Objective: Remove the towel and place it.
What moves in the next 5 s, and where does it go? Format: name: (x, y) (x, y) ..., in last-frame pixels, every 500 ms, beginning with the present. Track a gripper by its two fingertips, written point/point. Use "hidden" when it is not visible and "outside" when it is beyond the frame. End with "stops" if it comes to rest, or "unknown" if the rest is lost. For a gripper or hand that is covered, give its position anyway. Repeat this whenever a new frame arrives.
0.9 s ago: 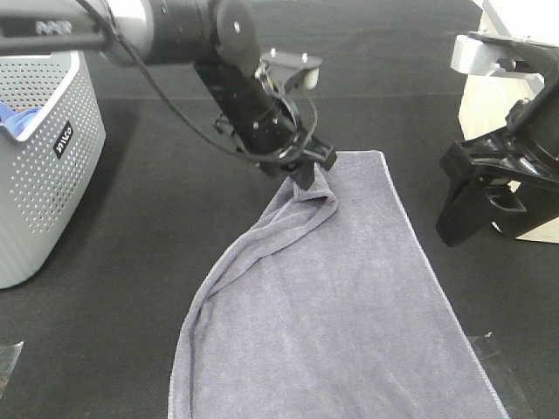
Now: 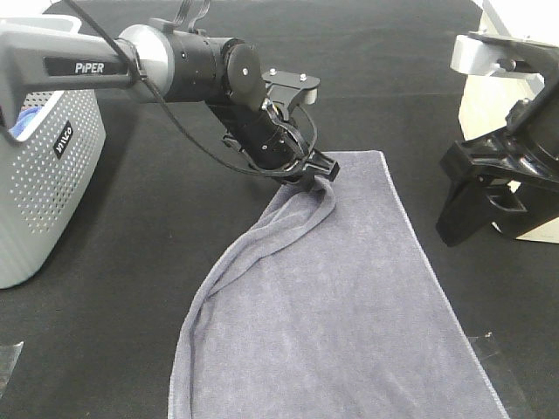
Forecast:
gray towel: (334, 318) (334, 318) (333, 314) (326, 305) (321, 299) (321, 299) (321, 299) (321, 299) (322, 294) (323, 276) (329, 257)
left gripper: (307, 189)/(315, 186) (306, 182)/(313, 179) (295, 153)/(303, 149) (236, 143)/(244, 141) (200, 138)/(209, 136) (201, 139)/(210, 137) (202, 140)/(210, 137) (205, 140)/(213, 138) (205, 130)/(214, 128) (198, 96)/(206, 93) (205, 76)/(212, 72)
right gripper: (445, 243)/(508, 236) (445, 243)/(508, 236) (445, 243)/(508, 236) (411, 197)/(467, 189) (374, 161)/(423, 153) (335, 140)/(376, 132) (335, 163)/(372, 152) (344, 173)/(370, 164) (353, 159)/(359, 156) (367, 109)/(373, 107) (378, 62)/(385, 60)

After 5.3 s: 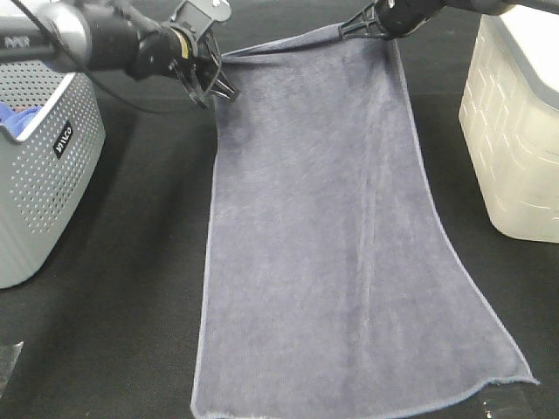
gray towel: (335, 248) (336, 262) (337, 270) (338, 277) stops
left gripper: (220, 77)/(225, 72) (237, 87)/(241, 81) (239, 77)/(240, 64) (240, 65)/(239, 45) (205, 17)/(218, 7) outside outside outside outside outside outside
right gripper: (382, 39)/(389, 38) (368, 79)/(374, 79) (361, 74)/(373, 80) (355, 65)/(374, 77) (381, 35)/(429, 29) (385, 39)/(438, 37) (416, 51)/(475, 49) (469, 104)/(540, 102) outside outside outside

